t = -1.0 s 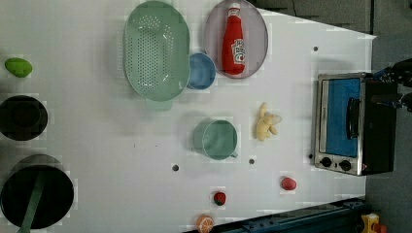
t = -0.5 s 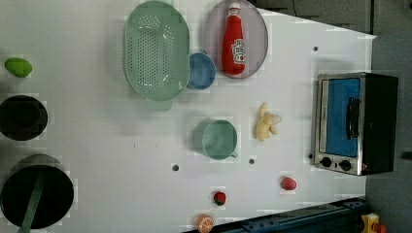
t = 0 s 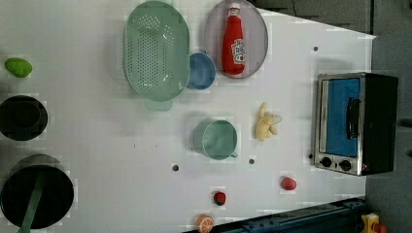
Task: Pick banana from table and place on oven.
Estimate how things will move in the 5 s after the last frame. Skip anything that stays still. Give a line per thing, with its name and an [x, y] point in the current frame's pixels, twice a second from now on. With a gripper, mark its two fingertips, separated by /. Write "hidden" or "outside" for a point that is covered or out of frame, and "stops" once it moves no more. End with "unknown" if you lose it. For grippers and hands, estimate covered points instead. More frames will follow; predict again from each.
yellow plush peeled banana: [266, 124] [266, 124] [266, 124] [265, 124] [264, 125] [268, 119] [286, 119] [365, 113] [404, 113] [404, 119] [403, 129]
black two-finger robot gripper: [397, 122]/[406, 155] [348, 115]/[359, 143] [299, 108]/[312, 130] [268, 113]/[284, 133] [255, 124]/[269, 139] [259, 121]/[269, 131] [277, 123]/[286, 130] [357, 115]/[367, 126] [398, 112]/[407, 124] [397, 119]/[406, 129] [396, 129]/[405, 141]

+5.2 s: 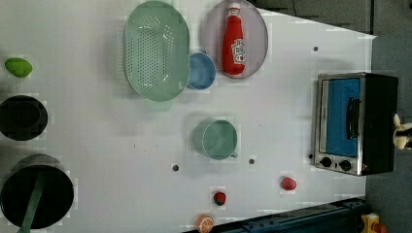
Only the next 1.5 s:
yellow plush peeled banana: [403, 133] [394, 134] [388, 135] [388, 135]
black two-finger robot gripper: [395, 133]/[404, 145] [399, 124]/[409, 150] [402, 117]/[410, 153] outside

